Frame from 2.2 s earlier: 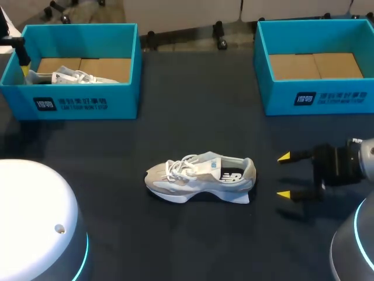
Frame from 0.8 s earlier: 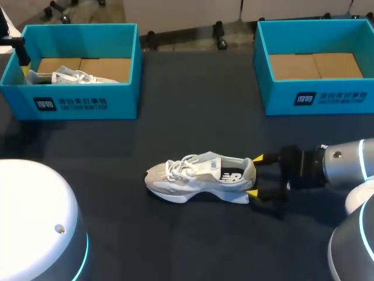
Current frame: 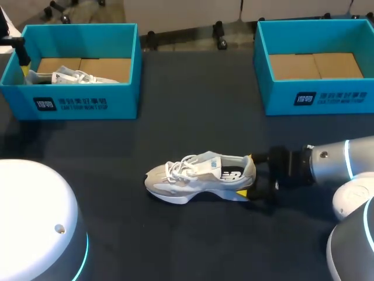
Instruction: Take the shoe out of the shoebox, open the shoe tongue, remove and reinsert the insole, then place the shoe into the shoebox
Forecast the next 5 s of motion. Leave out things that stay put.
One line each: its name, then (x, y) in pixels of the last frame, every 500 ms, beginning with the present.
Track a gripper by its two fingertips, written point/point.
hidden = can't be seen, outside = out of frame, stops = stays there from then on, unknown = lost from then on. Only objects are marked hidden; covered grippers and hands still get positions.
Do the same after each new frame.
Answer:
robot's left gripper: (25, 74)/outside (25, 74)/outside (25, 74)/outside (25, 74)/outside (25, 74)/outside (42, 75)/(9, 81) (56, 74)/(28, 89) (56, 74)/(32, 90) (70, 85)/(59, 104) (78, 94)/(84, 111) (93, 108)/(115, 119)

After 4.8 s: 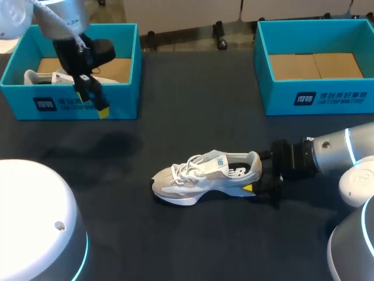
robot's left gripper: (88, 102)/(105, 116) (106, 114)/(131, 124) (129, 125)/(157, 135) (136, 126)/(164, 138) (134, 131)/(166, 139) (147, 148)/(182, 149) (170, 158)/(204, 159) (190, 158)/(224, 159) (199, 159)/(232, 162) (201, 162)/(232, 165) (200, 164)/(230, 168)

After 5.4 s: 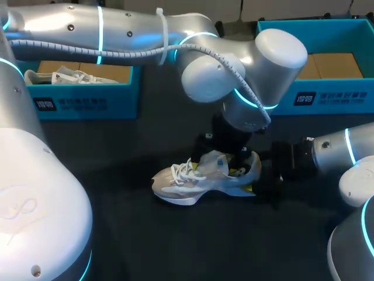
robot's left gripper: (195, 167)/(225, 171) (188, 161)/(215, 165) (196, 167)/(202, 168) (186, 166)/(188, 166) (171, 169)/(173, 169) (160, 172)/(169, 174) (148, 173)/(170, 177) (159, 175)/(163, 176) (174, 171)/(174, 171) (176, 162)/(177, 163) (162, 160)/(184, 164)

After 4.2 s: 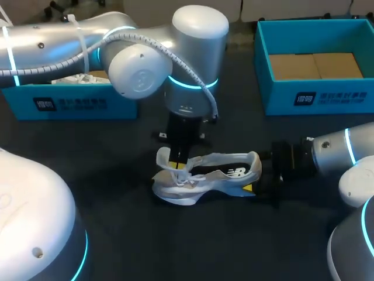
robot's left gripper: (177, 167)/(177, 167) (171, 163)/(179, 164) (156, 156)/(188, 161) (162, 143)/(195, 150) (176, 127)/(203, 143) (201, 120)/(214, 137) (219, 136)/(219, 137) (223, 146)/(223, 146) (222, 146)/(222, 147) (225, 152)/(225, 153) (228, 163)/(228, 163)

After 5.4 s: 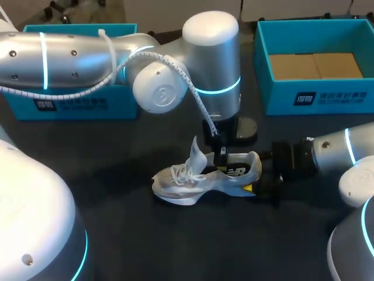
black insole with white logo: (212, 177) (212, 177) (212, 177) (212, 177) (212, 177) (212, 177) (212, 176) (212, 172) (212, 168) (213, 165) (214, 164)
robot's left gripper: (223, 168)/(222, 169) (224, 176)/(224, 176) (226, 180)/(226, 181) (226, 179)/(226, 185) (226, 179)/(224, 187) (224, 181)/(224, 182) (224, 175)/(224, 176) (222, 166)/(222, 166) (221, 159)/(221, 160) (220, 153)/(220, 154) (223, 152)/(223, 153)

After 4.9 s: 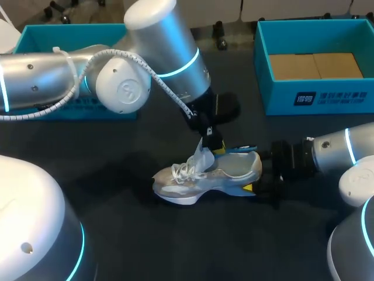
robot's left gripper: (222, 151)/(222, 152) (223, 153)/(223, 154) (222, 155)/(222, 156) (227, 158)/(227, 159) (232, 156)/(232, 156) (228, 162)/(229, 167) (229, 159)/(233, 177) (232, 170)/(235, 186) (236, 175)/(239, 191) (231, 158)/(233, 179) (225, 150)/(230, 180)

